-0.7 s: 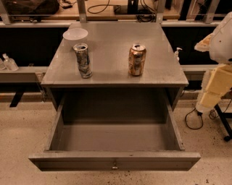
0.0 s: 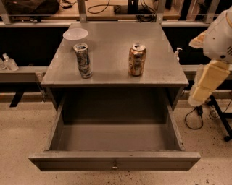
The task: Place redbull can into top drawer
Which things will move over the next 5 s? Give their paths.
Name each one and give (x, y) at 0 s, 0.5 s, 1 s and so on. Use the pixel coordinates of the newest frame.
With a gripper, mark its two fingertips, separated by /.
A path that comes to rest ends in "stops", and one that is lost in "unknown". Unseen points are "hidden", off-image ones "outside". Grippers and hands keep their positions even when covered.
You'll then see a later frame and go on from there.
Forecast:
robot gripper: (192, 104)/(190, 44) (167, 78)/(164, 23) (141, 52)/(139, 3) (124, 53)/(124, 11) (107, 55)/(110, 19) (92, 57)/(96, 25) (82, 63)/(83, 29) (81, 67)/(83, 35) (79, 63)/(80, 41) (74, 56)/(74, 44) (75, 55)/(75, 45)

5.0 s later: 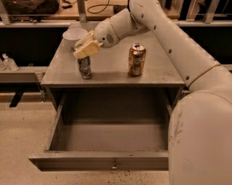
slim silver-blue Red Bull can: (84, 61) (100, 63) (118, 79) (130, 94) (129, 96) (128, 102) (127, 109) (126, 115) (126, 119) (125, 122) (124, 121)
robot gripper: (75, 55)/(75, 45) (92, 57)/(92, 45) (110, 72)/(111, 60) (122, 88)/(123, 76) (121, 90)/(123, 78) (121, 98)/(122, 85) (121, 106)/(122, 93) (120, 112)/(122, 100) (120, 117)/(122, 104) (120, 121)/(121, 107) (119, 121)/(121, 106)

